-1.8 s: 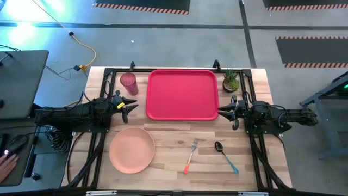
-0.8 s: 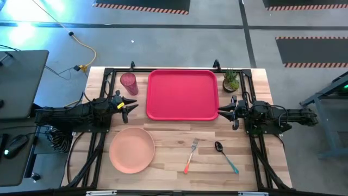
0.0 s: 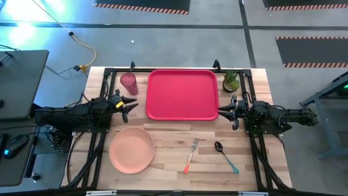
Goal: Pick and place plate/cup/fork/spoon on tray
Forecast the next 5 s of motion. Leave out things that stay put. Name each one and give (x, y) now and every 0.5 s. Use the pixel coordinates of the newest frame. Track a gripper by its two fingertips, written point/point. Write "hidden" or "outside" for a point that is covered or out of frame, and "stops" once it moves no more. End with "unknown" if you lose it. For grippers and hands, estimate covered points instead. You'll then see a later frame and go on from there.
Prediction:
robot's left gripper: (137, 100)/(138, 104) (137, 100)/(138, 104) (137, 101)/(138, 103) (137, 98)/(137, 99) (136, 95)/(136, 96) (132, 85)/(132, 87) (125, 75)/(128, 76) (128, 73)/(131, 73) (130, 76)/(133, 78) (133, 80)/(136, 81) (133, 80)/(136, 82)

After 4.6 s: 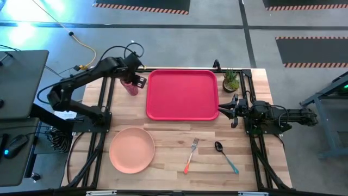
translucent pink cup: (129, 84) (129, 84) (129, 84) (128, 82) (143, 66) (156, 64) (157, 74) (156, 76) stops
robot's left gripper: (133, 80)/(137, 82) (133, 80)/(136, 82) (134, 80)/(135, 81) (135, 81)/(135, 81) (145, 67)/(145, 67) (155, 68)/(155, 68) (158, 78)/(158, 78) stops

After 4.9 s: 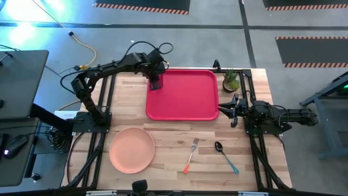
robot's left gripper: (157, 77)/(157, 80) (156, 78)/(157, 81) (157, 70)/(158, 73) (156, 73)/(158, 76) (159, 82)/(160, 85) (158, 86)/(159, 89) stops
robot's right gripper: (218, 108)/(218, 105) (218, 108)/(218, 105) (218, 108)/(218, 105) (221, 104)/(221, 102) (238, 93)/(236, 90) (238, 90)/(237, 87) (225, 97)/(225, 94) (222, 114)/(223, 113) (224, 129)/(226, 128) (227, 141)/(229, 139) (228, 150)/(230, 148)

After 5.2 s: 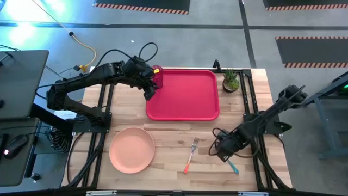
spoon with teal handle: (226, 157) (226, 157) (226, 157) (226, 158) (222, 157) (206, 142) (206, 112) (205, 94) (207, 88) (209, 82) (209, 91)
robot's right gripper: (227, 153)/(229, 151) (225, 158)/(228, 155) (225, 158)/(227, 156) (225, 159)/(225, 158) (220, 159)/(220, 159) (204, 142)/(204, 142) (203, 113)/(203, 113) (202, 91)/(202, 91) (207, 88)/(207, 88) (209, 79)/(209, 79) (208, 90)/(208, 90)

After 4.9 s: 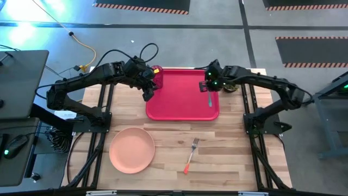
spoon with teal handle: (209, 90) (210, 96) stops
robot's right gripper: (208, 89)/(208, 89) (209, 96)/(209, 96) (210, 96)/(210, 96) (210, 95)/(210, 95) (211, 96)/(211, 96) (211, 95)/(211, 95) (211, 97)/(211, 97) (210, 96)/(210, 96) (209, 96)/(212, 96) (208, 94)/(210, 93) (205, 88)/(208, 87)

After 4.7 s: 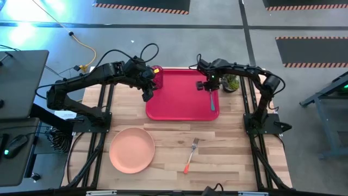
round peach plate: (132, 150) (132, 150) (132, 150) (132, 150) (132, 150) (132, 150) (132, 150) (132, 150) (135, 150) (146, 146) (167, 135)
robot's left gripper: (155, 85)/(157, 88) (149, 89)/(151, 92) (143, 99)/(144, 103) (138, 111)/(139, 115) (135, 120)/(135, 123) (132, 122)/(132, 125) (133, 123)/(133, 127) (135, 125)/(136, 129) (135, 127)/(135, 130) (137, 130)/(137, 130) (152, 121)/(152, 121)
robot's right gripper: (207, 92)/(210, 92) (203, 89)/(205, 88) (197, 99)/(200, 97) (196, 95)/(198, 92) (197, 83)/(199, 80) stops

